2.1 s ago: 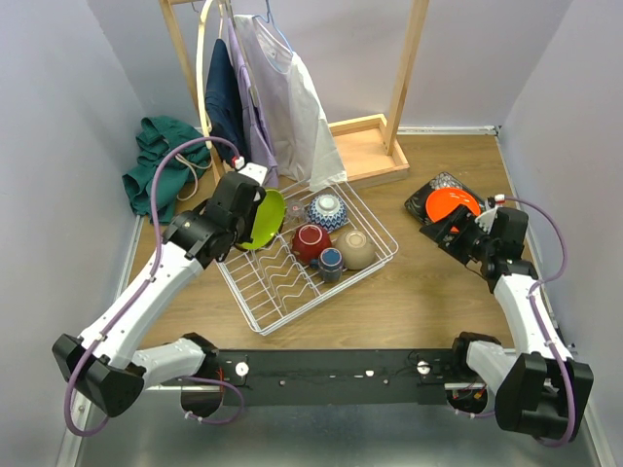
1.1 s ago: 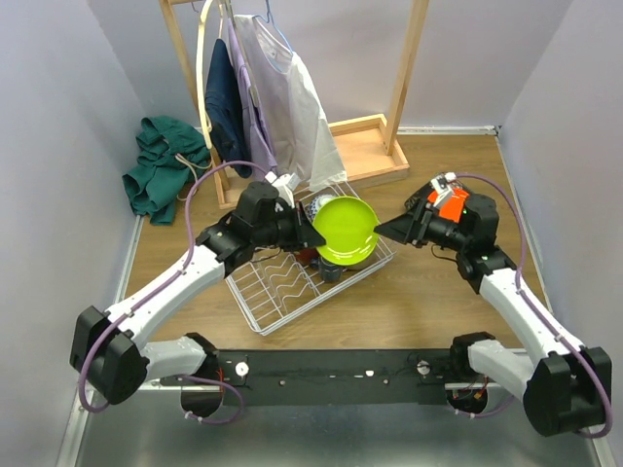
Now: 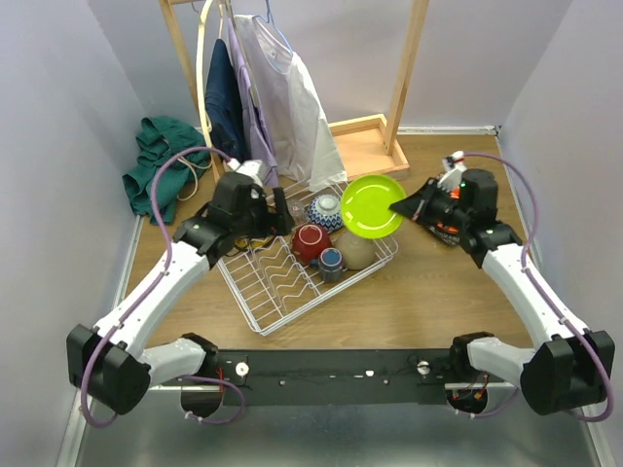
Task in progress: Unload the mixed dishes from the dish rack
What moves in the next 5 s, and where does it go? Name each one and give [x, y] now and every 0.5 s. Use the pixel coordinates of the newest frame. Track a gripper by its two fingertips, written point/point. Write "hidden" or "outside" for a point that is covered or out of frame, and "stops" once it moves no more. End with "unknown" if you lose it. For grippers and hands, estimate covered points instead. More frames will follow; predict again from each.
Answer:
lime green plate: [373, 206] [445, 192] [452, 204] [455, 208] stops
yellow patterned plate: [257, 228] [257, 228] [257, 228] [257, 228] [257, 228] [257, 228] [257, 228] [257, 228] [257, 227] [257, 220] [264, 210]
robot's left gripper: [263, 223]/[294, 222] [210, 221]/[245, 219] [201, 225]/[237, 225] [203, 226]/[238, 226] [206, 226]/[240, 227] [218, 216]/[250, 224] [235, 203]/[255, 220] [241, 205]/[252, 215] [250, 216]/[252, 218] [249, 210]/[251, 212] [245, 200]/[246, 200]
robot's right gripper: [393, 207]/[393, 207] [463, 200]/[463, 200] [466, 217]/[466, 217] [465, 206]/[478, 227] [460, 207]/[478, 230] [440, 221]/[460, 239] [425, 226]/[447, 241] [415, 231]/[437, 244] stops

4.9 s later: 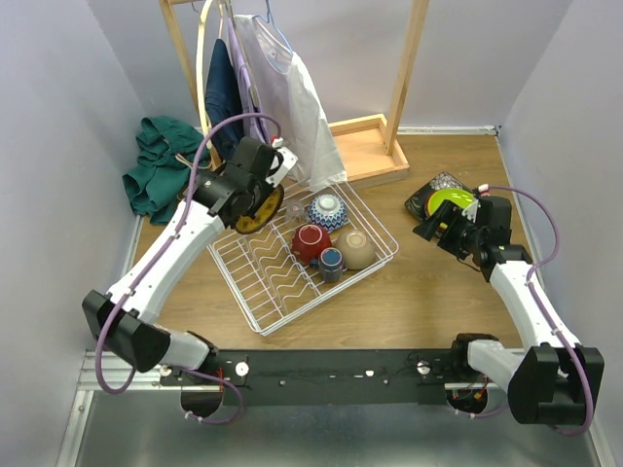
yellow patterned plate: [259, 208] [284, 216] [330, 228] [353, 218] [375, 208] [413, 198] [453, 199] [456, 208] stops
robot's left gripper: [245, 199]/[246, 200] [265, 216]/[266, 216] [309, 232]/[310, 232] [341, 236]/[341, 235] [318, 234]/[340, 231] [225, 217]/[257, 211] [202, 243]/[236, 239] [200, 235]/[235, 233] [200, 234]/[235, 232] [216, 235]/[249, 238] [269, 232]/[299, 247]
robot's right gripper: [415, 229]/[438, 242] [404, 222]/[423, 231] [386, 223]/[399, 227] [375, 229]/[381, 231] [381, 228]/[381, 228] [435, 202]/[436, 202] [469, 210]/[469, 210] [465, 215]/[468, 223] [469, 210]/[483, 232] [456, 205]/[476, 227] [441, 212]/[464, 231]

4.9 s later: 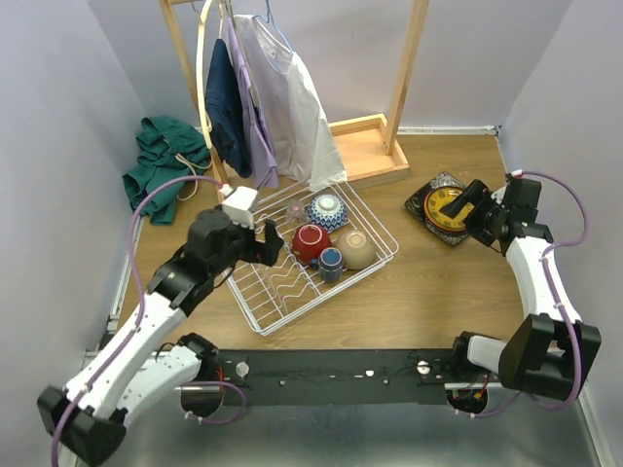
dark blue mug: [330, 265] [330, 265] [330, 265] [330, 265] [330, 265] [327, 259] [321, 243] [328, 226] [338, 221] [342, 217] [345, 219]
robot's left gripper: [252, 230]/[283, 241] [306, 236]/[333, 256] [318, 247]/[346, 263] [318, 251]/[345, 264] [320, 256]/[343, 268] [319, 258]/[341, 269] [309, 233]/[333, 241] [309, 221]/[330, 219] [327, 221]/[341, 212] [331, 219]/[340, 207] [338, 222]/[344, 208]
robot's right gripper: [442, 210]/[465, 229] [437, 227]/[461, 245] [434, 229]/[458, 246] [431, 232]/[455, 248] [431, 232]/[455, 247] [431, 232]/[455, 247] [425, 228]/[448, 242] [404, 214]/[418, 218] [368, 223]/[373, 220] [353, 228]/[355, 223] [347, 226]/[348, 224]

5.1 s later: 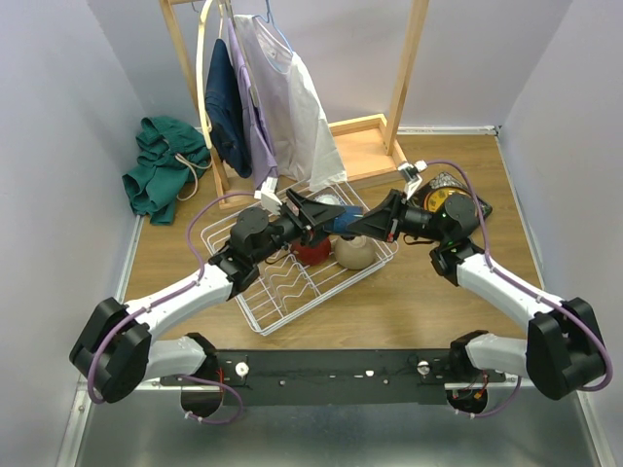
dark blue mug: [346, 220] [359, 217] [411, 215] [485, 230] [501, 235] [503, 237] [503, 237] [503, 237] hidden hidden hidden
robot's left gripper: [338, 221]/[343, 207] [302, 223]/[314, 207] [239, 218]/[271, 216] [229, 224]/[263, 225] [229, 224]/[263, 225] [228, 223]/[262, 225] [237, 221]/[270, 224] [260, 210]/[292, 209] [278, 207]/[308, 204] [283, 210]/[306, 207] [283, 213]/[300, 211]
robot's right gripper: [347, 226]/[347, 225] [355, 223]/[355, 222] [404, 210]/[406, 210] [483, 223]/[485, 224] [492, 231]/[494, 232] [483, 226]/[505, 237] [482, 188]/[510, 205] [442, 203]/[469, 216] [425, 214]/[452, 223] [419, 220]/[446, 227] [417, 223]/[445, 229]

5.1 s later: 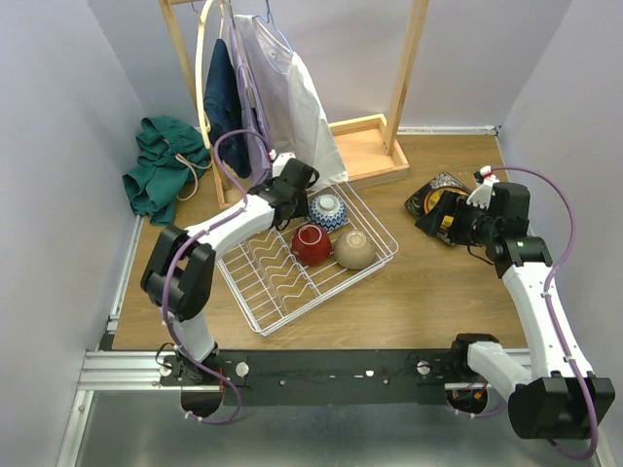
clear drinking glass: hidden hidden [300, 218] [317, 220] [329, 219] [336, 219] [354, 221] [405, 219] [472, 238] [483, 245] [482, 248]
robot's left gripper: [282, 211]/[299, 209] [276, 208]/[294, 204] [286, 214]/[302, 210] [306, 215]/[316, 211] [324, 218]/[331, 214] [331, 218]/[337, 214] [303, 224]/[323, 220] [256, 217]/[287, 220] [240, 219]/[274, 225] stops
robot's right gripper: [417, 223]/[444, 229] [407, 217]/[429, 222] [386, 212]/[397, 216] [360, 216]/[363, 218] [339, 224]/[339, 224] [338, 221]/[338, 221] [345, 218]/[345, 218] [402, 217]/[402, 217] [468, 230]/[468, 230] [476, 245]/[476, 245] [462, 240]/[480, 248]

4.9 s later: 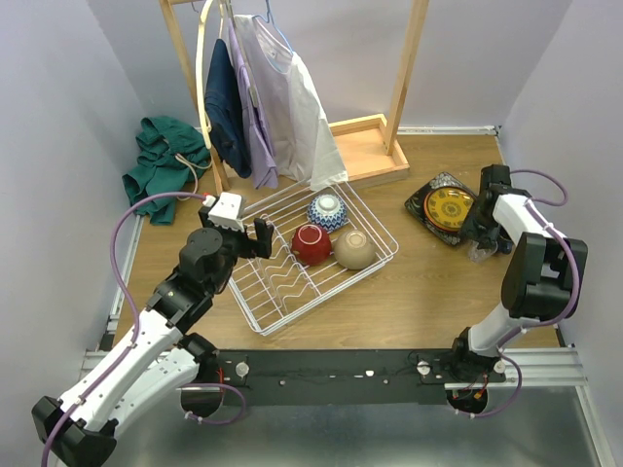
robot's left gripper: [238, 217]/[272, 225] [252, 222]/[284, 232] [283, 220]/[314, 233] [299, 227]/[327, 245] [297, 221]/[321, 241] [295, 214]/[321, 231] [304, 229]/[325, 253] [308, 233]/[329, 256] [307, 234]/[326, 256] [307, 236]/[323, 258] [307, 238]/[321, 256]
robot's right gripper: [465, 242]/[479, 248] [456, 216]/[483, 231] [427, 226]/[451, 242] [404, 237]/[429, 247] [408, 237]/[435, 248] [406, 240]/[433, 248] [405, 242]/[432, 250] [404, 244]/[431, 253] stops

